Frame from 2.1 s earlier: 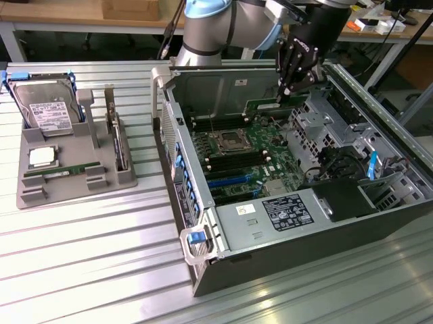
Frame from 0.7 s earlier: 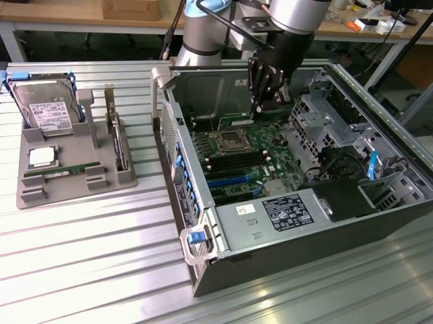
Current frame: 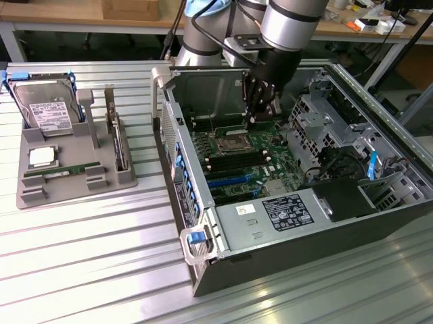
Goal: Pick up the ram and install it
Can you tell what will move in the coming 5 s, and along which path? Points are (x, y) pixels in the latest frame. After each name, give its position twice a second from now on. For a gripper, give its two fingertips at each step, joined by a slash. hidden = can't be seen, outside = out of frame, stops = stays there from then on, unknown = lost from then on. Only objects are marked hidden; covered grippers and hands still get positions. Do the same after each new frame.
green RAM stick: (246, 130) (245, 134) (244, 139) (245, 144) (245, 149) (245, 153) (245, 154) (244, 155) (244, 157) stops
black robot gripper: (250, 129)/(249, 126) (248, 134)/(247, 131) (247, 138)/(246, 136) (248, 143)/(247, 141) (248, 148)/(248, 146) (249, 152)/(248, 149) (249, 153)/(248, 150) (248, 154)/(248, 151) stops

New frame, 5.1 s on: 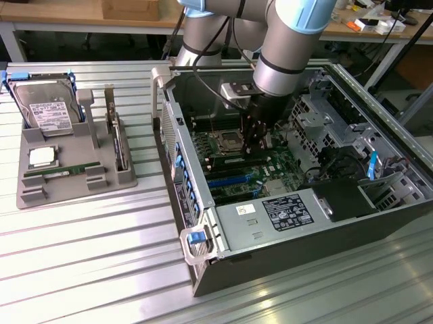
black robot gripper: (247, 157)/(246, 155) (246, 158)/(246, 155) (246, 158)/(245, 156) (246, 159)/(245, 156) (246, 159)/(246, 156) (247, 159)/(246, 156) (248, 160)/(246, 155) (247, 155)/(246, 150) (247, 150)/(246, 145) (250, 148)/(249, 144) (262, 146)/(260, 141)

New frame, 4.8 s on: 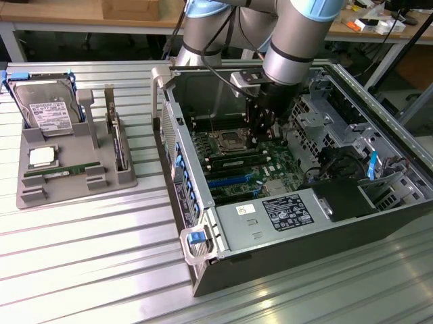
black robot gripper: (252, 148)/(251, 143) (271, 144)/(269, 139) (283, 140)/(281, 136) (286, 138)/(284, 135) (285, 138)/(283, 135) (281, 140)/(279, 137) (276, 142)/(274, 139) (272, 144)/(270, 141) (268, 146)/(267, 143) (268, 151)/(267, 148) (268, 152)/(267, 149)

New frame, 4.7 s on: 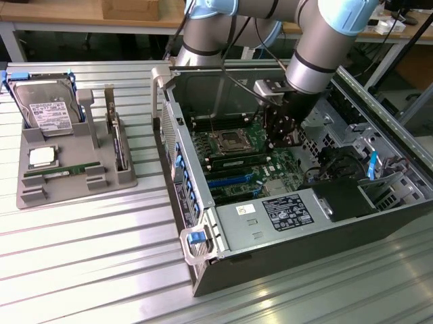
black robot gripper: (268, 153)/(267, 150) (268, 152)/(267, 149) (266, 151)/(265, 149) (257, 153)/(256, 150) (235, 156)/(234, 154) (224, 159)/(224, 156) (220, 161)/(219, 158) (227, 158)/(226, 156) (240, 155)/(239, 152) (260, 151)/(259, 148) (271, 149)/(270, 146)

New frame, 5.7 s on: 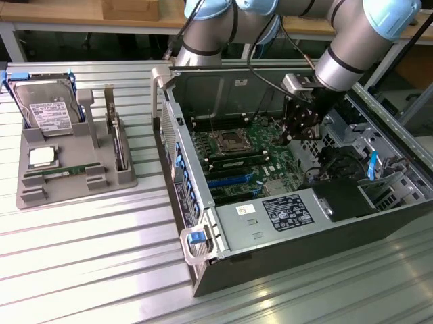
black robot gripper: (283, 145)/(282, 142) (288, 136)/(287, 134) (293, 128)/(292, 125) (298, 119)/(296, 116) (298, 119)/(296, 116) (298, 119)/(296, 116) (298, 119)/(296, 117) (299, 120)/(297, 117) (300, 122)/(298, 119) stops

